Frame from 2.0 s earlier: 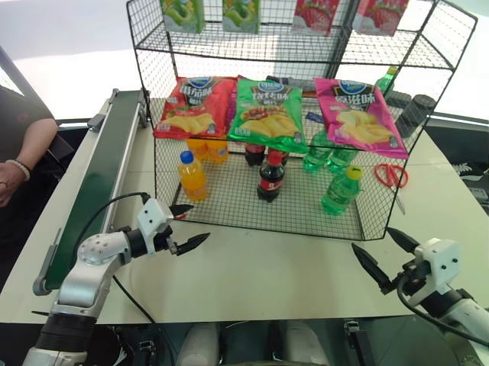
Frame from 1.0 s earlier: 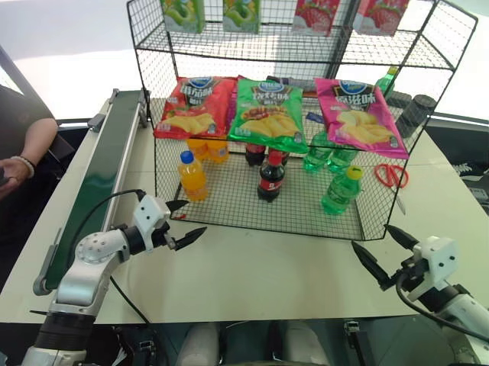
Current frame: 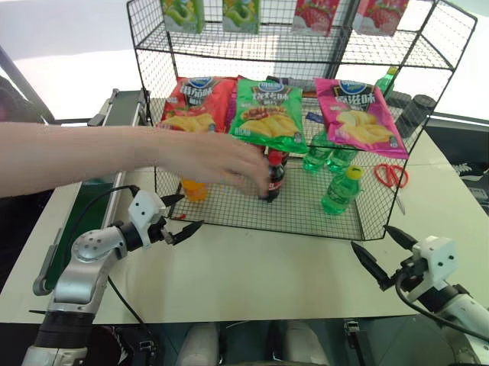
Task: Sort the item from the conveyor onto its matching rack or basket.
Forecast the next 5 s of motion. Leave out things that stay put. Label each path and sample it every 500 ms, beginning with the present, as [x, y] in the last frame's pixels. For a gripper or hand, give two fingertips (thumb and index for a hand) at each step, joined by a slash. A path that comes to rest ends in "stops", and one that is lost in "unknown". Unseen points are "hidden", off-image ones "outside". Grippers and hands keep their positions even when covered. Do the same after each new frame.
green soda bottle with yellow cap: [341, 191] [341, 191] [335, 189] [214, 132] [93, 75] [107, 72] [113, 82] [109, 93] [102, 106] [96, 118] [89, 135]
left gripper: [185, 195]/[204, 220] [184, 194]/[204, 217] [183, 190]/[203, 214] [179, 187]/[201, 210] [176, 185]/[199, 205] [142, 179]/[170, 191] [93, 185]/[129, 185] [78, 189]/[115, 186] [70, 191]/[108, 186] [69, 188]/[106, 182] [70, 189]/[107, 181]
right gripper: [350, 241]/[383, 225] [348, 239]/[380, 222] [347, 239]/[378, 221] [340, 234]/[371, 215] [334, 229]/[363, 209] [287, 226]/[311, 201] [258, 232]/[279, 204] [252, 235]/[273, 206] [248, 239]/[267, 211] [242, 240]/[261, 211] [239, 243]/[256, 213]
hand on the left: outside outside outside outside [4, 194]/[31, 204] [12, 189]/[40, 197] [8, 187]/[35, 197] [9, 182]/[30, 195] [2, 198]/[8, 210] [1, 197]/[5, 209] [2, 198]/[11, 207]
hand on the right: [251, 187]/[270, 169] [350, 175]/[373, 165] [346, 174]/[355, 169] [213, 111]/[222, 105] [80, 49]/[89, 42] [94, 51]/[104, 45] [58, 61]/[71, 51] outside outside outside outside

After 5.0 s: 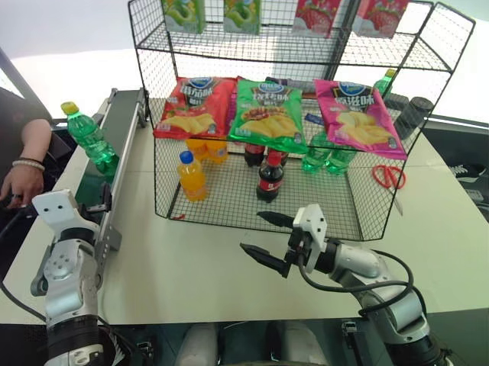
green soda bottle with yellow cap: [89, 135] [79, 155] [69, 176] [66, 185] [100, 164] [164, 184] [227, 203] [274, 210] [319, 197] [337, 189] [334, 187]
left gripper: [70, 189]/[107, 181] [60, 195]/[101, 188] [53, 197]/[92, 188] [57, 191]/[92, 184] [88, 171]/[128, 171] [154, 181]/[184, 197] [220, 190]/[240, 224] [256, 199]/[270, 239] [242, 211]/[254, 243] [255, 203]/[268, 239] [255, 203]/[268, 238]
right gripper: [239, 243]/[256, 213] [237, 243]/[252, 211] [237, 244]/[252, 212] [237, 244]/[252, 211] [240, 238]/[256, 206] [242, 231]/[260, 201] [244, 224]/[264, 197] [255, 213]/[278, 191] [301, 193]/[328, 181] [322, 180]/[351, 178] [323, 178]/[353, 177]
hand on the left: [2, 198]/[11, 207] [3, 204]/[11, 213] [2, 203]/[12, 207] [2, 202]/[9, 209] [4, 200]/[11, 208] [3, 202]/[10, 212] [1, 205]/[10, 216] [1, 204]/[2, 217] [0, 202]/[1, 215] [0, 191]/[1, 202] [0, 190]/[1, 203]

